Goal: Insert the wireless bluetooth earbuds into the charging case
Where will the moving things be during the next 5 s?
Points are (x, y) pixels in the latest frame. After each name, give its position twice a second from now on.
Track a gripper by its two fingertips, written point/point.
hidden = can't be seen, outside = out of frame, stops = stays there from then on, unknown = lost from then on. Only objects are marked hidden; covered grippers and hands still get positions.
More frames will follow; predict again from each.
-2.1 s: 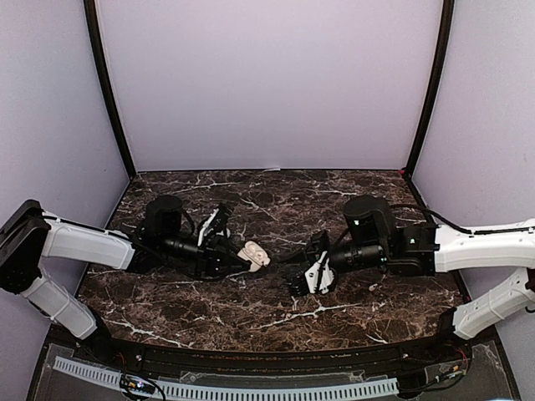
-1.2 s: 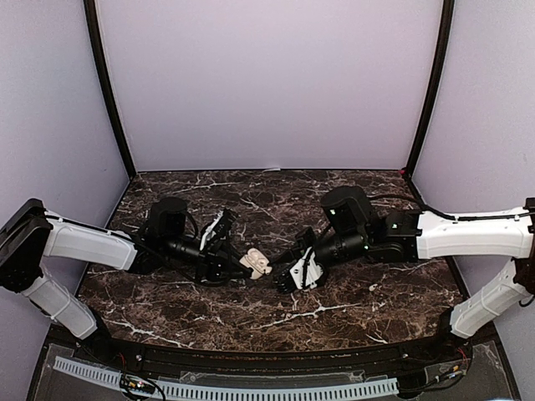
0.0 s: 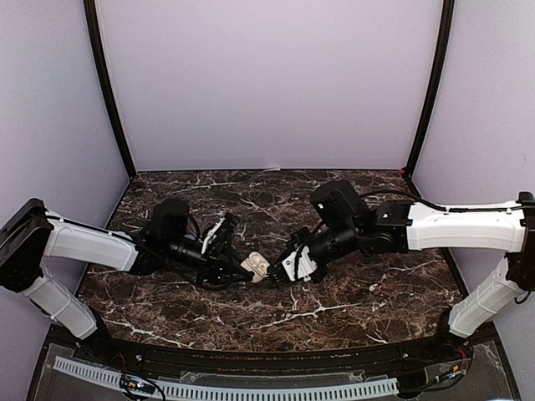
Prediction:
white charging case: (256, 267) (254, 265) (252, 265) (255, 257) (257, 250) (253, 245) (249, 240) (247, 240) (246, 242) stops
white earbud: (263, 271) (261, 269) (261, 269) (262, 261) (262, 253) (258, 248) (254, 244) (253, 243) (252, 245) stops
robot's left gripper: (253, 271)/(251, 278) (251, 269)/(249, 277) (251, 268)/(250, 277) (254, 260)/(255, 271) (256, 251)/(258, 262) (257, 249)/(260, 261) (247, 243)/(250, 253) (246, 242)/(249, 252) (244, 245)/(247, 255) stops
robot's right gripper: (272, 275)/(269, 270) (270, 273)/(268, 267) (270, 272)/(268, 266) (269, 266)/(270, 260) (267, 255)/(268, 251) (275, 251)/(281, 239) (324, 232)/(338, 225) (366, 266)/(380, 266) (367, 275)/(379, 272) (366, 283)/(377, 280) (368, 288)/(378, 285)

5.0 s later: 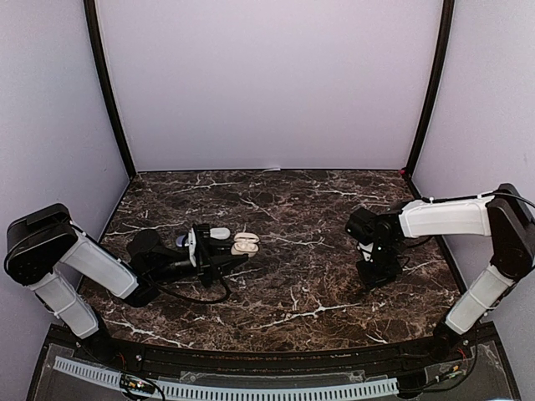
white charging case: (245, 244) (245, 245) (245, 245) (246, 245) (256, 236) (265, 226) (268, 222) (267, 222) (258, 222) (234, 220) (221, 219)
white earbud: hidden hidden hidden hidden (302, 228) (286, 225) (281, 227) (281, 231) (282, 234) hidden (285, 296)
white earbud: (251, 247) (251, 248) (251, 248) (251, 249) (262, 240) (271, 229) (274, 225) (272, 225) (263, 224) (240, 222) (227, 221)
robot's left gripper: (244, 246)/(246, 256) (243, 247)/(245, 257) (242, 247)/(245, 257) (242, 246)/(244, 256) (256, 235)/(258, 246) (265, 227)/(268, 238) (272, 223)/(275, 233) (278, 227)/(281, 237) (243, 225)/(247, 233) (233, 224)/(237, 232) (219, 221)/(224, 230)
robot's right gripper: (368, 288)/(378, 285) (367, 289)/(375, 287) (368, 288)/(373, 287) (337, 266)/(340, 266) (301, 233)/(302, 235) (285, 222)/(285, 225) (278, 223)/(278, 227) (277, 221)/(276, 225) (284, 250)/(285, 253) (282, 289)/(284, 287) (292, 302)/(292, 295)

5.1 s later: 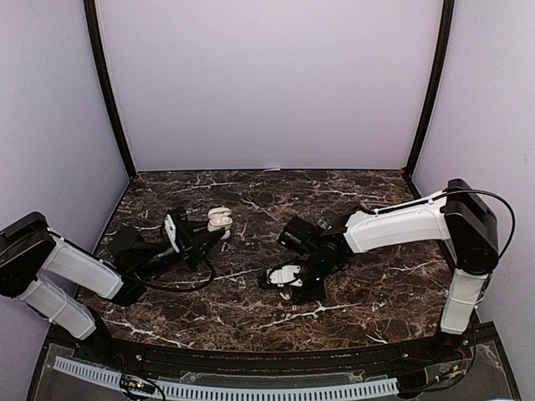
white charging case: (219, 219) (212, 220) (213, 224) (214, 228) (215, 230) (215, 231) (215, 231) (216, 233) (215, 233) (213, 230) (203, 227)
white earbud: (285, 296) (285, 296) (285, 296) (284, 296) (282, 299) (279, 302) (283, 301) (293, 297) (307, 291) hidden hidden
white earbud: (225, 221) (218, 221) (218, 226) (219, 229) (220, 231) (220, 231) (220, 232) (221, 234) (220, 234) (218, 231) (208, 227)
robot's left gripper: (218, 222)/(223, 230) (211, 222)/(216, 231) (210, 226)/(215, 235) (212, 231)/(216, 239) (213, 232)/(217, 240) (213, 234)/(217, 242) (214, 234)/(218, 242) (214, 237)/(218, 245) (214, 237)/(218, 244) (211, 235)/(216, 243) (200, 231)/(205, 238)
robot's right gripper: (295, 304)/(294, 296) (297, 296)/(299, 283) (312, 286)/(317, 284) (299, 293)/(300, 293) (286, 295)/(286, 295) (281, 296)/(281, 296) (277, 298)/(279, 297) (291, 292)/(293, 291) (314, 274)/(322, 269) (300, 302)/(304, 287) (301, 293)/(301, 277)

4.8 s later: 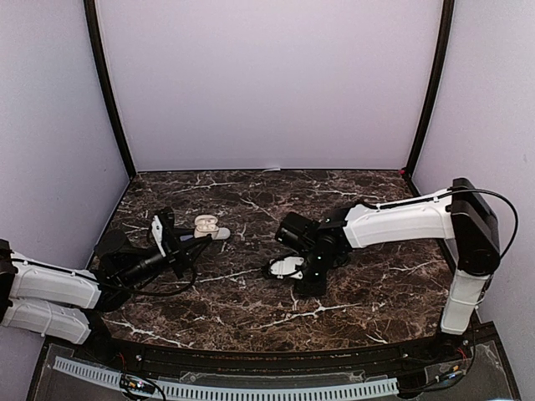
white charging case: (206, 226) (200, 227) (197, 229) (198, 230) (197, 230) (195, 229) (195, 230) (196, 231) (198, 233) (203, 239) (211, 249)
white earbud: hidden hidden hidden hidden (309, 289) (309, 289) (304, 294) (299, 298) stops
white earbud: (211, 227) (205, 228) (202, 230) (203, 231) (202, 230) (200, 229) (200, 230) (201, 231) (203, 233) (208, 240) (216, 250)
robot's left gripper: (204, 230)/(209, 237) (198, 231)/(203, 237) (195, 232)/(201, 239) (196, 233)/(201, 239) (196, 233)/(201, 240) (193, 232)/(198, 238) (194, 234)/(199, 239) (195, 235)/(200, 240) (196, 236)/(201, 242) (203, 243)/(208, 249) (214, 258)/(217, 266)
robot's right gripper: (301, 297)/(303, 282) (305, 296)/(304, 283) (306, 296)/(305, 287) (302, 288)/(302, 283) (305, 284)/(306, 276) (318, 277)/(318, 276) (312, 291)/(312, 291) (305, 295)/(305, 294) (311, 296)/(312, 287) (297, 294)/(300, 278) (293, 281)/(307, 275)

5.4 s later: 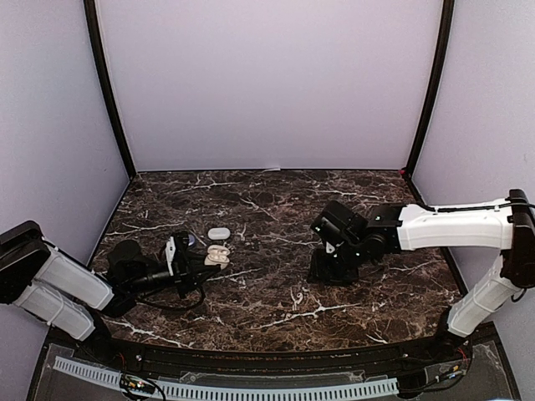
white charging case: (217, 256) (216, 257) (216, 257) (215, 257) (215, 257) (215, 257) (215, 257) (218, 262) (227, 255) (239, 233) (250, 217)
white earbud: (299, 297) (299, 297) (299, 297) (299, 297) (299, 297) (299, 295) (298, 291) (294, 279) (286, 253) (273, 210) (259, 187)
white earbud: (222, 258) (221, 259) (221, 259) (220, 259) (220, 259) (220, 259) (220, 259) (223, 264) (232, 256) (245, 233) (256, 217)
robot's left gripper: (216, 259)/(219, 268) (215, 261)/(218, 269) (214, 261)/(216, 269) (214, 260)/(216, 269) (214, 260)/(216, 269) (214, 260)/(216, 268) (214, 260)/(216, 268) (215, 263)/(218, 271) (225, 264)/(226, 271) (239, 236)/(240, 242) (252, 222)/(251, 229)
robot's right gripper: (308, 279)/(325, 281) (300, 289)/(318, 294) (300, 290)/(314, 295) (297, 290)/(310, 295) (298, 293)/(305, 296) (298, 295)/(304, 297) (297, 288)/(302, 290) (292, 274)/(297, 276) (283, 252)/(287, 252) (276, 199)/(280, 198) (260, 188)/(262, 185)

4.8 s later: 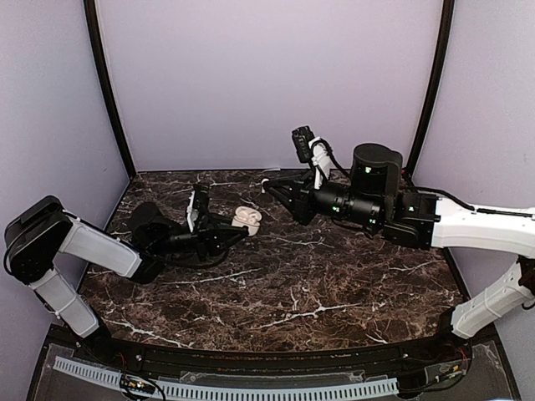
white charging case: (247, 220) (254, 213) (259, 214) (256, 225) (252, 247) (250, 268) (251, 276) stops
white earbud: (264, 184) (253, 192) (251, 204) (315, 301) (354, 356) stops
white earbud: (252, 220) (260, 213) (265, 214) (262, 225) (258, 247) (255, 270) (256, 279) (257, 283) stops
robot's left gripper: (247, 226)/(246, 232) (256, 217)/(254, 225) (259, 216)/(259, 224) (259, 214)/(260, 221) (249, 252)/(251, 258) (248, 274)/(250, 281) (250, 279)/(250, 287) stops
robot's right gripper: (264, 185)/(267, 183) (255, 193)/(257, 191) (251, 199)/(253, 197) (258, 210)/(259, 208) (284, 253)/(293, 245) (314, 293)/(327, 289) (337, 328)/(350, 324) (346, 349)/(361, 346) (348, 357)/(363, 355) (348, 356)/(359, 354) (348, 352)/(354, 351)

